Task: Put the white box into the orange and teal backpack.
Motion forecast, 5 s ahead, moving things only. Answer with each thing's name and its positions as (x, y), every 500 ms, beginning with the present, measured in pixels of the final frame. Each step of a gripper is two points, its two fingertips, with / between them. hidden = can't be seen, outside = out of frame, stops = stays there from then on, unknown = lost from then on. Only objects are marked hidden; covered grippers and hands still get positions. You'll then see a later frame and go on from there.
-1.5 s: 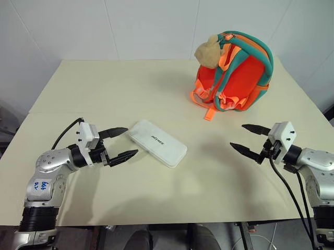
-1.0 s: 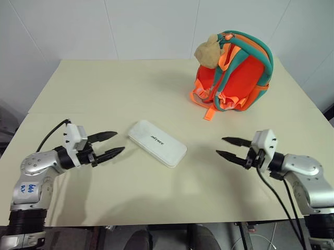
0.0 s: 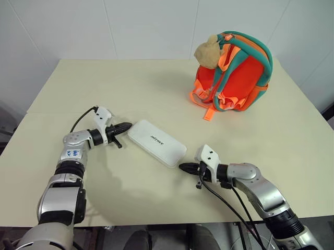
white box: (158, 143) (160, 145) (162, 147) (177, 154) (185, 158) (184, 160) (184, 160) (184, 160) (184, 160) (180, 159) (177, 161)
left gripper: (132, 124)/(132, 125) (132, 133)/(132, 134) (131, 142)/(131, 143) (144, 154)/(144, 156) (147, 159)/(148, 163) (134, 155)/(140, 165) (140, 158)/(148, 164) (148, 160)/(155, 166) (148, 158)/(157, 164) (152, 156)/(162, 162) (155, 162)/(164, 165)
right gripper: (179, 166)/(179, 167) (186, 161)/(186, 162) (192, 156)/(192, 157) (208, 159)/(208, 160) (221, 158)/(220, 162) (232, 148)/(226, 160) (224, 149)/(217, 157) (217, 161)/(210, 169) (218, 160)/(210, 168) (211, 160)/(203, 168) (208, 157)/(200, 166)

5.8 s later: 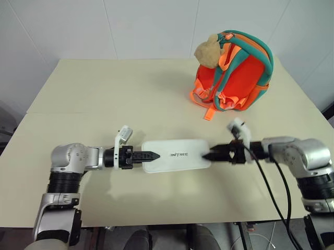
white box: (176, 156) (165, 151) (156, 151) (148, 151) (146, 147) (114, 135) (112, 136) (110, 132) (108, 113) (105, 82) (113, 98)
orange and teal backpack: (236, 74) (234, 73) (231, 72) (228, 70) (221, 69) (202, 86) (200, 116) (198, 125) (197, 129) (197, 131) (195, 129)
tan plush zipper charm: (209, 53) (207, 52) (204, 51) (200, 50) (191, 47) (167, 69) (174, 101) (173, 120) (177, 132) (184, 141) (183, 139)
left gripper: (152, 155)/(160, 156) (143, 153)/(149, 153) (136, 154)/(142, 155) (130, 155)/(135, 155) (127, 153)/(133, 152) (99, 143)/(103, 142) (98, 145)/(101, 144) (94, 141)/(98, 141) (87, 126)/(92, 126) (78, 103)/(84, 103) (83, 112)/(91, 116)
right gripper: (209, 149)/(201, 157) (215, 110)/(207, 116) (211, 90)/(204, 94) (208, 73)/(204, 76) (204, 73)/(200, 75) (197, 97)/(193, 98) (221, 128)/(218, 130) (210, 145)/(207, 147) (205, 151)/(202, 153) (204, 150)/(200, 152) (202, 148)/(199, 149)

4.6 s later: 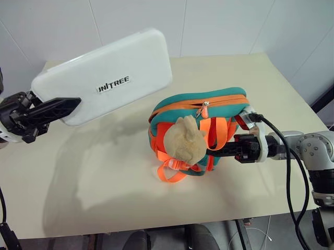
white box: (103, 78) (116, 103) (122, 94) (131, 99) (155, 108) hidden hidden hidden hidden hidden hidden
orange and teal backpack: (196, 130) (194, 128) (194, 123) (195, 123) (197, 126) (201, 126) (198, 127) (195, 128) stops
tan plush zipper charm: (185, 141) (183, 139) (176, 127) (182, 127) (187, 131) (189, 130) (183, 133) (180, 135) (183, 137) (187, 136) (180, 124)
left gripper: (75, 101)/(81, 99) (85, 115)/(94, 120) (95, 97)/(102, 108) (108, 96)/(111, 109) (142, 101)/(143, 115) (173, 105)/(172, 118) (147, 96)/(147, 120) (167, 105)/(163, 137) (184, 115)/(179, 153) (187, 120)/(184, 155) (175, 118)/(173, 138)
right gripper: (204, 149)/(201, 151) (201, 147)/(198, 149) (202, 147)/(199, 148) (202, 147)/(199, 149) (203, 148)/(200, 149) (205, 148)/(201, 150) (202, 148)/(198, 150) (198, 149)/(195, 150) (196, 149)/(193, 150) (195, 148)/(192, 150) (193, 148)/(190, 149)

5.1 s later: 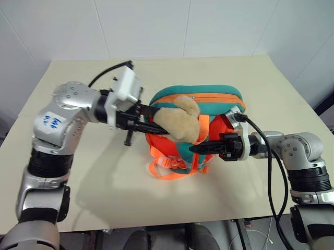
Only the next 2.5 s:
tan plush zipper charm: (178, 121) (124, 103) (129, 127) (139, 138) (137, 146) (135, 136)
left gripper: (172, 117)/(170, 133) (122, 101)/(123, 111) (127, 127)/(129, 133) (133, 137)/(137, 147) (122, 144)/(127, 166) (124, 154)/(132, 178)
right gripper: (192, 147)/(189, 149) (192, 148)/(188, 150) (192, 150)/(189, 152) (196, 146)/(192, 150) (212, 132)/(206, 147) (232, 131)/(226, 149)

